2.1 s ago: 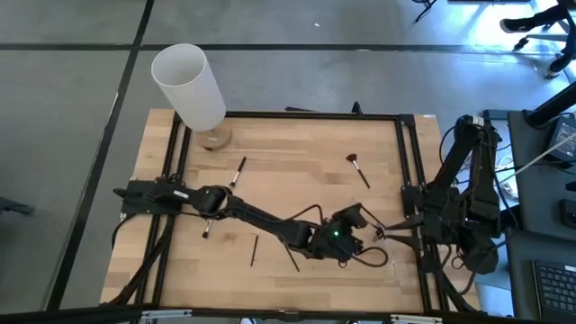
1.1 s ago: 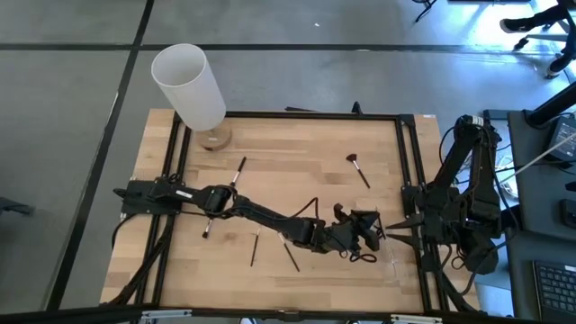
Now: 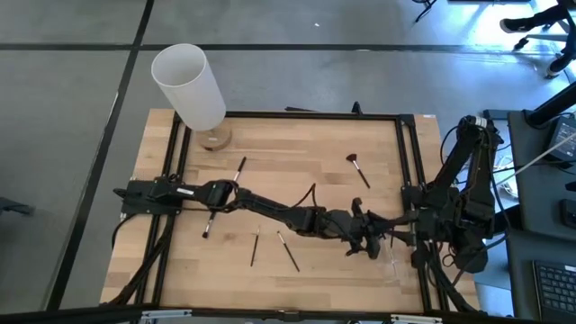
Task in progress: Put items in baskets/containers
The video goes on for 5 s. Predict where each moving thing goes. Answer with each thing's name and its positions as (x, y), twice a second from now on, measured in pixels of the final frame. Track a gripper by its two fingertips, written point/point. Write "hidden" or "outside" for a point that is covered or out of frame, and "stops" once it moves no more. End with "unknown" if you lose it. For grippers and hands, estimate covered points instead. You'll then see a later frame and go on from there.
thin black makeup brush: (392, 233) (389, 230) (387, 230) (387, 232) (382, 238) stops
robot's left gripper: (394, 224)/(394, 224) (391, 222)/(391, 221) (389, 222)/(389, 222) (390, 227)/(389, 225) (396, 222)/(392, 218) (378, 176)/(375, 180) (350, 147)/(349, 151) (336, 153)/(337, 158) (322, 163)/(323, 166) (299, 178)/(300, 179) (291, 182)/(291, 183)
robot's right gripper: (381, 230)/(381, 224) (383, 219)/(383, 213) (385, 215)/(386, 208) (385, 215)/(386, 209) (385, 215)/(386, 209) (384, 215)/(385, 209) (385, 214)/(386, 207) (370, 189)/(372, 184) (371, 161)/(375, 158) (366, 160)/(369, 158) (350, 162)/(353, 159)

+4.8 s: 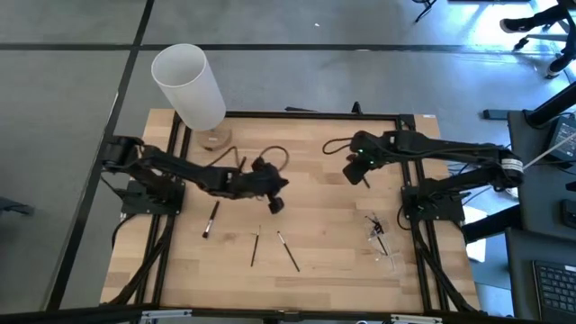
fan makeup brush: (357, 170) (357, 170) (357, 170) (356, 171) (358, 173) (364, 180) (372, 200) (379, 219) (382, 231) (382, 234) (382, 237)
robot's left gripper: (289, 182)/(289, 182) (290, 185)/(290, 186) (288, 203)/(288, 204) (285, 194)/(285, 195) (282, 195)/(282, 196) (282, 195)/(282, 196) (281, 192)/(281, 192) (279, 194)/(279, 194) (282, 193)/(283, 194) stops
robot's right gripper: (355, 165)/(358, 162) (355, 164)/(359, 160) (355, 169)/(360, 165) (356, 172)/(357, 171) (347, 168)/(348, 167) (362, 183)/(363, 182) (379, 201)/(379, 200) (382, 223)/(382, 222) (380, 232)/(380, 231) (378, 238)/(378, 236) (385, 235)/(386, 232)

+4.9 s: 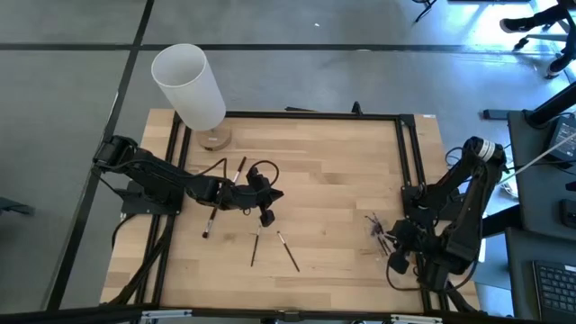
robot's left gripper: (283, 193)/(284, 194) (281, 196)/(281, 196) (260, 174)/(260, 174) (246, 170)/(247, 170) (246, 170)/(246, 170) (246, 169)/(246, 170) (246, 170)/(247, 170) (247, 174)/(247, 174) stops
robot's right gripper: (384, 236)/(386, 233) (377, 226)/(381, 222) (330, 218)/(333, 214) (287, 232)/(289, 228) (282, 238)/(284, 233) (282, 238)/(284, 234) (292, 241)/(293, 236) (313, 234)/(310, 229) (318, 228)/(316, 224) (319, 229)/(318, 227) (314, 214)/(314, 213)

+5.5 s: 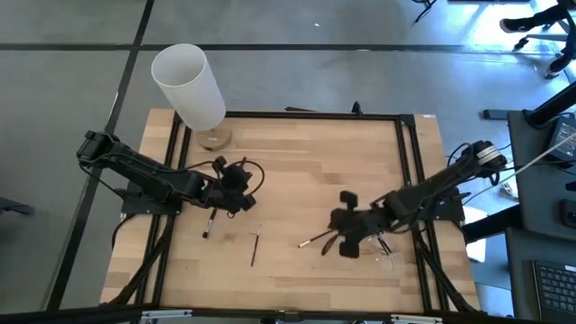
slim brush with silver ferrule: (319, 237) hidden hidden hidden hidden hidden hidden hidden (327, 242) (327, 244) (320, 266)
robot's right gripper: (329, 226)/(329, 225) (319, 246)/(317, 239) (311, 244)/(309, 238) (313, 242)/(313, 241) (311, 242)/(311, 241) (327, 224)/(327, 223) (335, 232)/(334, 228) (322, 244)/(321, 239) (324, 246)/(324, 245) (321, 246)/(321, 245) (343, 218)/(343, 218)

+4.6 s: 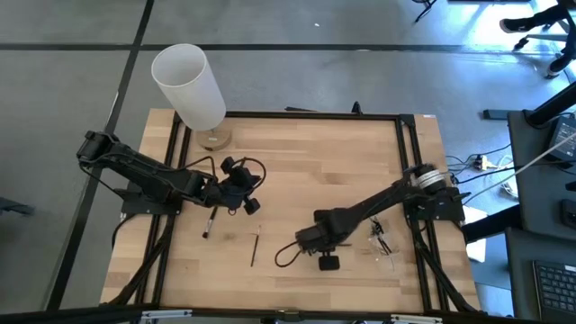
slim brush with silver ferrule: (328, 245) (318, 271) hidden hidden hidden hidden (320, 297) (320, 298) hidden hidden hidden
robot's right gripper: (321, 246)/(321, 245) (349, 213)/(349, 212) (329, 275)/(329, 274) (323, 308)/(322, 308) (318, 292)/(318, 291) (316, 280)/(316, 280) (314, 285)/(311, 277) (309, 294)/(307, 288) (310, 304)/(309, 298) (313, 299)/(311, 293) (316, 274)/(316, 273)

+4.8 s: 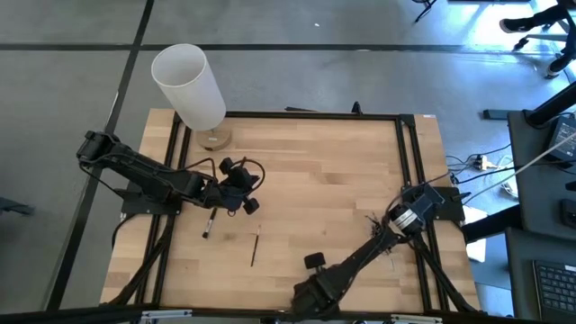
slim brush with silver ferrule: hidden hidden hidden (346, 228) (377, 232) (380, 240) hidden hidden hidden hidden hidden
robot's left gripper: (259, 177)/(259, 178) (260, 179)/(260, 180) (259, 179)/(259, 180) (259, 181)/(259, 182) (259, 182)/(259, 182) (259, 180)/(259, 180) (260, 193)/(260, 194) (243, 180)/(244, 181) (234, 174)/(240, 178) (237, 179)/(238, 180) (265, 174)/(265, 177)
robot's right gripper: (317, 277)/(316, 276) (318, 274)/(318, 273) (315, 260)/(315, 259) (341, 229)/(342, 227) (375, 233)/(376, 231) (375, 236)/(376, 233) (374, 238)/(376, 232) (363, 226)/(365, 221) (362, 225)/(364, 221) (363, 228)/(365, 223) (367, 225)/(369, 220)

